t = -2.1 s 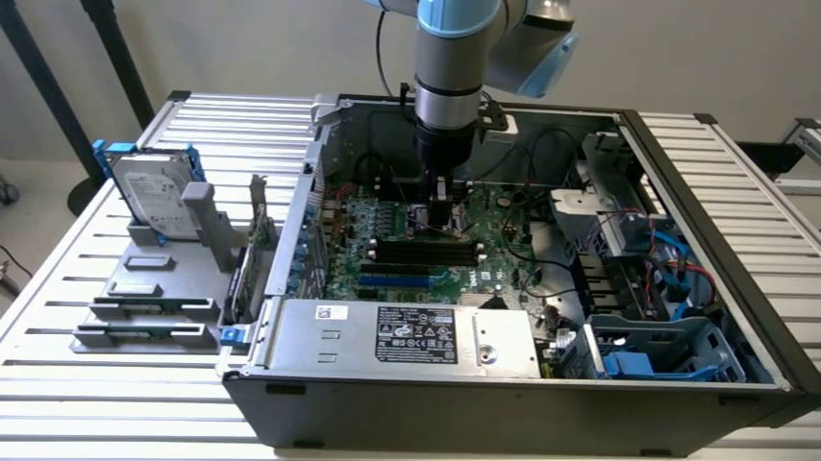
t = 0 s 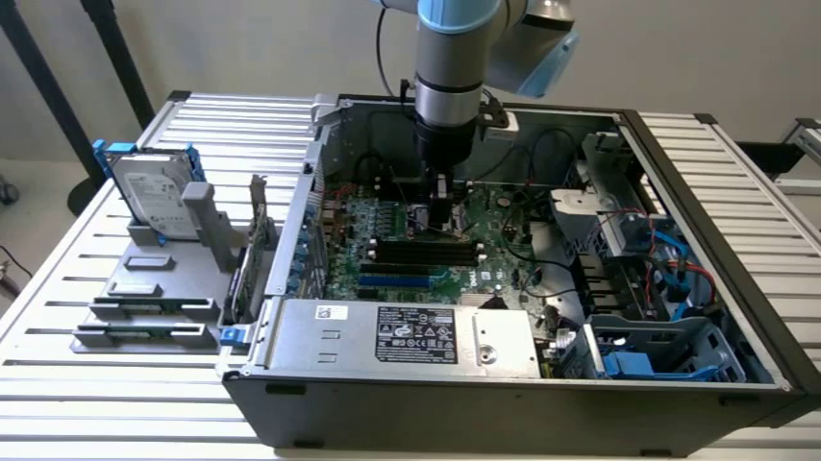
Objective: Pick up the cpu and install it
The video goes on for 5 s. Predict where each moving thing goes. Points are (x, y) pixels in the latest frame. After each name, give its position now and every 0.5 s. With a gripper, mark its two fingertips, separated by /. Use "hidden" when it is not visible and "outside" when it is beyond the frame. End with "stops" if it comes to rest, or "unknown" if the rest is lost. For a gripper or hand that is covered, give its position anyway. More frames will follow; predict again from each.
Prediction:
gripper: (436, 233)/(435, 209) (436, 232)/(435, 208) (436, 230)/(435, 206) (435, 226)/(434, 206) (431, 221)/(430, 211) (423, 216)/(423, 214) (414, 215)/(414, 214) (406, 214)/(406, 214) stops

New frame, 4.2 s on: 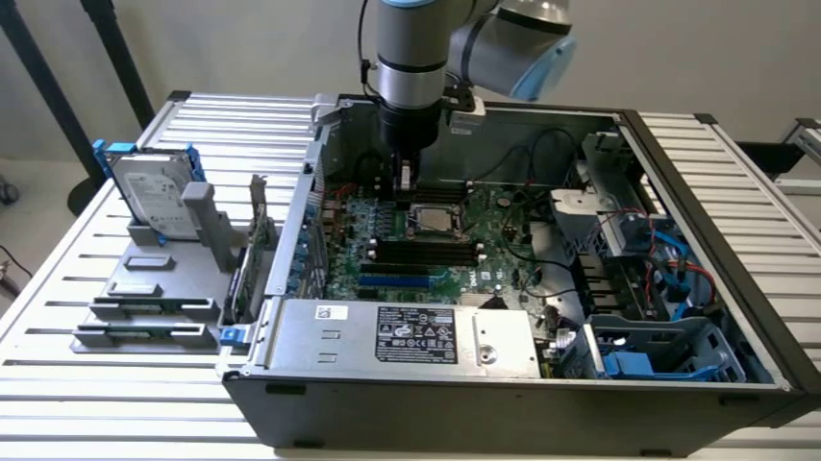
gripper: (404, 212)/(404, 212) (404, 212)/(404, 211) (404, 212)/(404, 211) (405, 212)/(405, 211) (418, 207)/(418, 207) (435, 198)/(435, 198) (451, 191)/(451, 191) (468, 188)/(468, 188) (484, 187)/(484, 187) (501, 187)/(501, 187) (508, 190)/(507, 190)

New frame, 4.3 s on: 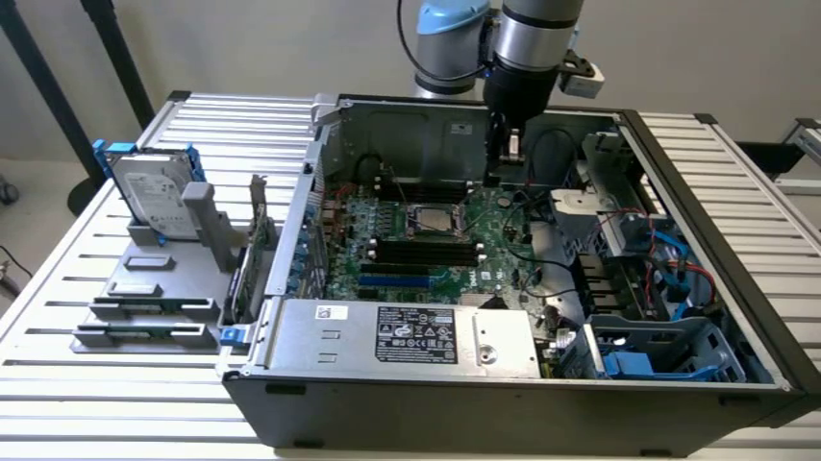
metal socket retention frame: (476, 209) (476, 208) (475, 208) (475, 208) (470, 207) (465, 205) (461, 205) (455, 206) (443, 214) (435, 219) (435, 219)
gripper: (494, 187)/(494, 187) (508, 188)/(507, 188) (507, 193)/(507, 193) (505, 198)/(505, 198) (499, 200)/(499, 199) (490, 199)/(490, 199) (483, 198)/(483, 198) (475, 198)/(475, 197) (467, 197)/(467, 196) (458, 195)/(458, 195) (449, 194)/(449, 194)

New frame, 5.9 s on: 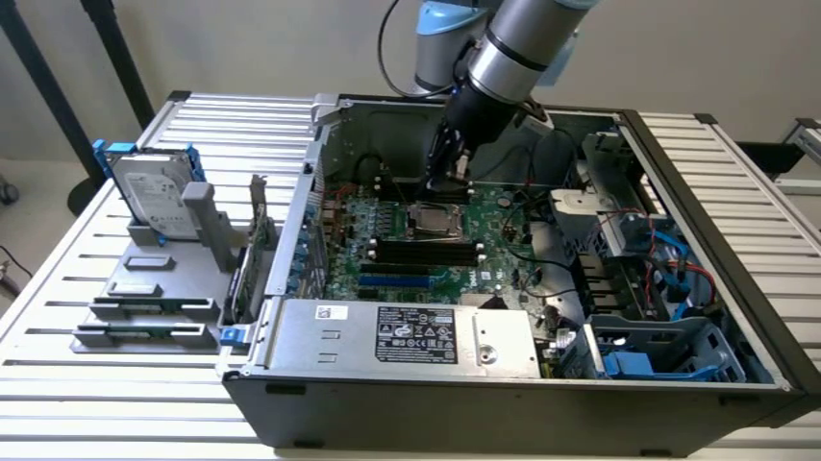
gripper: (426, 200)/(426, 200) (422, 208)/(422, 207) (414, 212)/(414, 212) (413, 214)/(413, 213) stops

